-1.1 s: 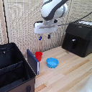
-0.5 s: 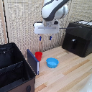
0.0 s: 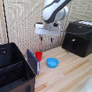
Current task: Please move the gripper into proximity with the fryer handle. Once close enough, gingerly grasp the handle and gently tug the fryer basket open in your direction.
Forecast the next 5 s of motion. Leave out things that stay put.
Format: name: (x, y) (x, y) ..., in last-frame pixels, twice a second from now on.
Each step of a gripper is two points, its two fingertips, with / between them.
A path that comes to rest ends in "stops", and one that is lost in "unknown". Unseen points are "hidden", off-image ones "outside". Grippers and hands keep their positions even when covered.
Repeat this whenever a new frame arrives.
gripper: (51, 41)/(43, 40) (53, 42)/(45, 41) (55, 43)/(48, 42) (62, 45)/(55, 44) (68, 45)/(62, 43) (73, 45)/(67, 42) (76, 44)/(70, 42) (77, 44)/(71, 42) (75, 45)/(72, 44) stops

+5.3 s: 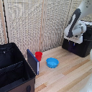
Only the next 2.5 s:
black air fryer basket: (76, 44) (76, 44) (76, 44) (74, 46) (72, 47) (71, 49)
gripper: (75, 45)/(72, 44) (75, 45)/(72, 44) (75, 45)/(72, 44) (74, 46)/(71, 45) (70, 48)/(67, 47) (66, 51)/(63, 50)

